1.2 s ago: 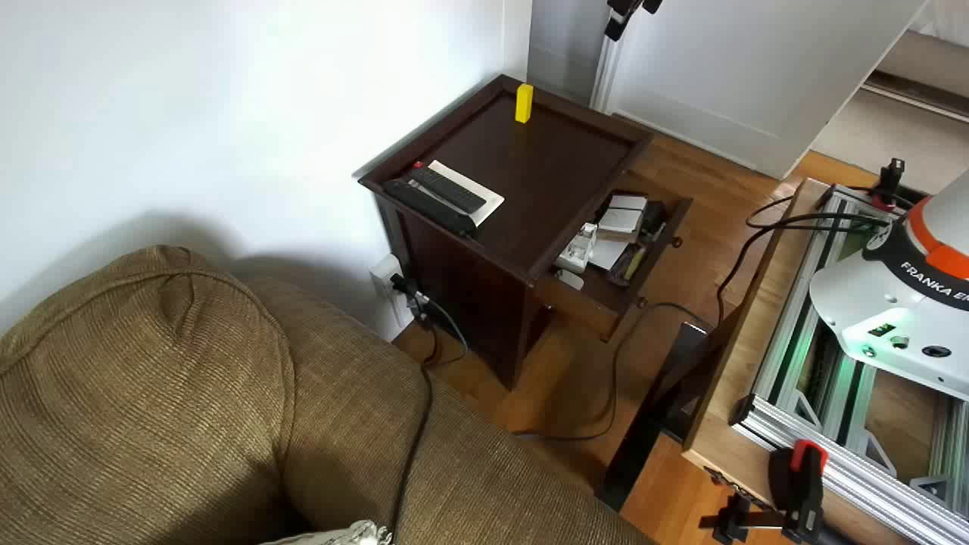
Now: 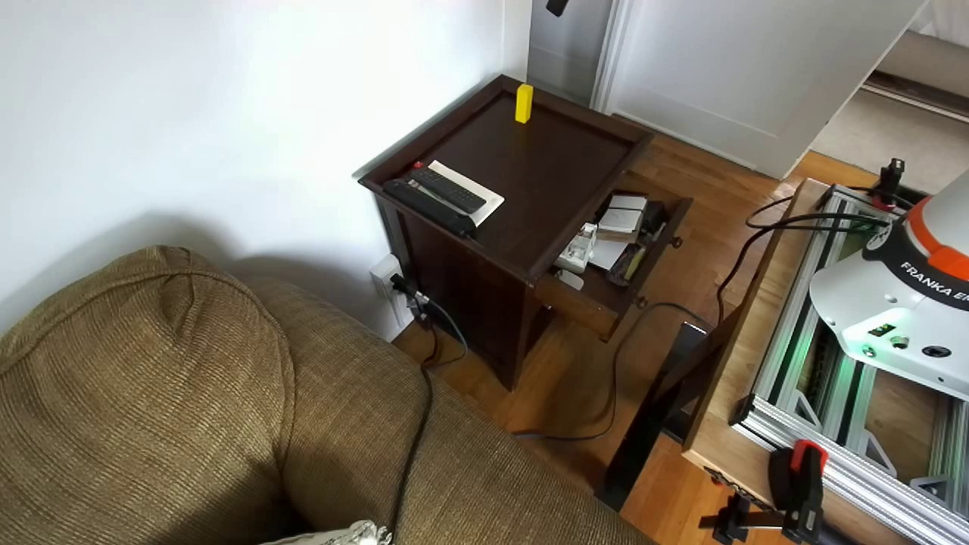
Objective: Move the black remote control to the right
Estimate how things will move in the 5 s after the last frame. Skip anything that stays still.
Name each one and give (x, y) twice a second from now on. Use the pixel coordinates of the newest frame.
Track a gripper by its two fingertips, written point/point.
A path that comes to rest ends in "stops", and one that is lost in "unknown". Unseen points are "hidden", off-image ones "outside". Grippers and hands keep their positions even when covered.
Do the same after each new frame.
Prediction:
gripper: outside/(557, 11) (526, 44)/(494, 61) (492, 93)/(457, 113) (465, 127)/(432, 147) (461, 155)/(430, 176) (458, 153)/(427, 173) (455, 155)/(425, 176) (455, 165)/(427, 184) (449, 175)/(427, 188) stops

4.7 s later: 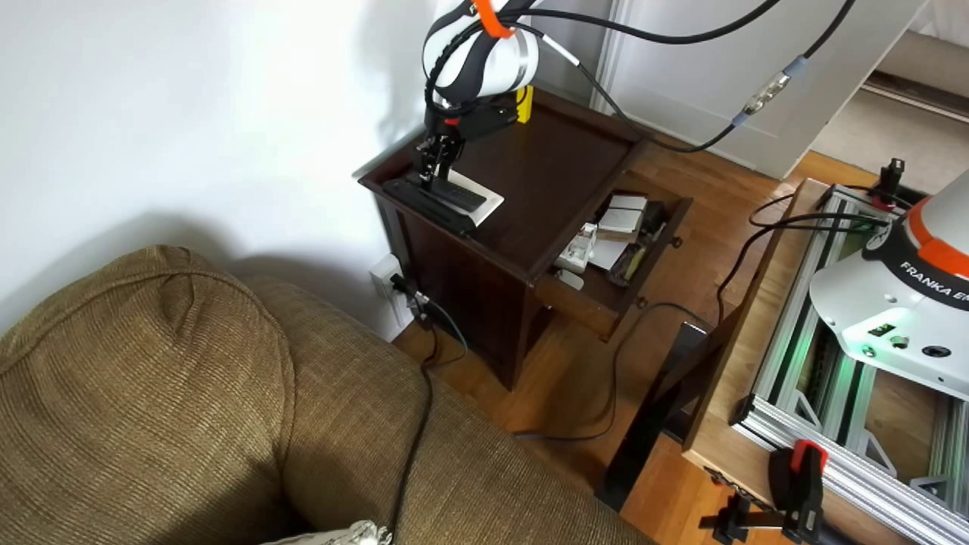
black remote control: (450, 189) (461, 191) (483, 188) (525, 175) (543, 165) (561, 156) (566, 156) (572, 160) stops
gripper: (442, 179)/(428, 187) (455, 180)/(441, 188) (473, 174)/(458, 183) (521, 160)/(503, 168) (551, 147)/(530, 153) (566, 146)/(544, 149) (575, 156)/(553, 155) (586, 157)/(566, 153) (593, 160)/(574, 153) (605, 153)/(570, 139) (614, 138)/(573, 130)

